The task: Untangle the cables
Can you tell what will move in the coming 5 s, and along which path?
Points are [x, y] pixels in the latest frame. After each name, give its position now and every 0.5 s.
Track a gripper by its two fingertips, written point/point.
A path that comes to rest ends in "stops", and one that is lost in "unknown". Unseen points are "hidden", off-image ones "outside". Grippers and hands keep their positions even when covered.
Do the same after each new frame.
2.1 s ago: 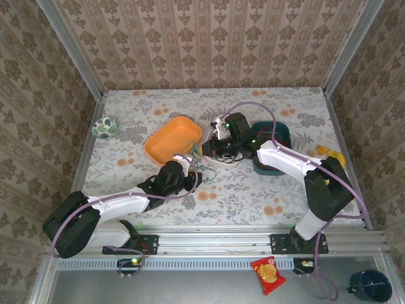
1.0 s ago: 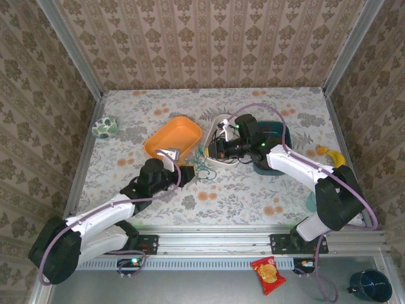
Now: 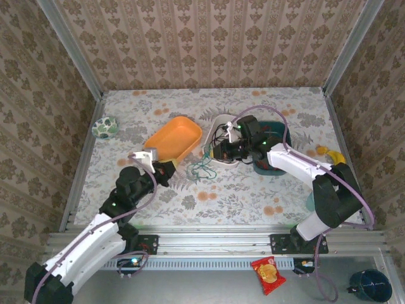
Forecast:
long green cable: [201, 166] [200, 174] [201, 171] [199, 167] [197, 163] [197, 160] [202, 147] [206, 144] [206, 137] [206, 130] [201, 140]
robot's left gripper: [175, 160]/[175, 160] [176, 165]/[183, 167] [189, 179]/[195, 181] [191, 174]/[191, 174] [190, 171]/[190, 171] [188, 168]/[188, 168] [179, 169]/[180, 169] [157, 167]/[157, 166] [137, 164]/[138, 164] [158, 146]/[158, 146] [158, 149]/[166, 149]
robot's right gripper: [212, 155]/[212, 155] [212, 166]/[212, 166] [211, 164]/[211, 164] [208, 164]/[214, 165] [200, 175]/[206, 173] [204, 173]/[204, 173] [232, 133]/[232, 133] [272, 118]/[272, 118] [293, 117]/[293, 117] [268, 116]/[268, 116] [250, 125]/[250, 125]

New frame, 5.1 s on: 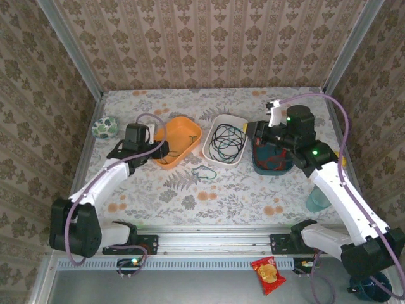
long green cable: [200, 143] [175, 142] [173, 143] stops
short green cable: [204, 172] [204, 172] [204, 172] [204, 172] [204, 172] [204, 172] [204, 172] hidden [170, 151] stops
robot's left gripper: [155, 146]/[166, 146] [118, 166]/[133, 157] [113, 186]/[127, 175] [130, 169]/[148, 163] [185, 173]/[202, 179] [185, 168]/[200, 170] [195, 169]/[198, 170] [186, 155]/[187, 155] [143, 150]/[163, 144] [106, 161]/[129, 149] [97, 174]/[118, 164]
robot's right gripper: [244, 126]/[244, 126] [200, 116]/[200, 116] [185, 119]/[185, 119] [189, 124]/[198, 126] [215, 136]/[225, 138] [225, 141]/[235, 143] [227, 142]/[237, 144] [234, 140]/[243, 142] [236, 139]/[246, 142] [277, 136]/[298, 143] [281, 143]/[303, 148]

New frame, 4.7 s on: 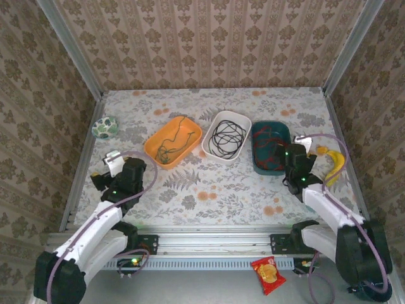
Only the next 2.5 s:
robot's left gripper: [96, 173]/[119, 161] [98, 167]/[120, 157] [107, 150]/[129, 143] [116, 147]/[138, 145] stops
robot's right gripper: [282, 146]/[305, 153] [276, 141]/[298, 144] [271, 142]/[293, 142] stops

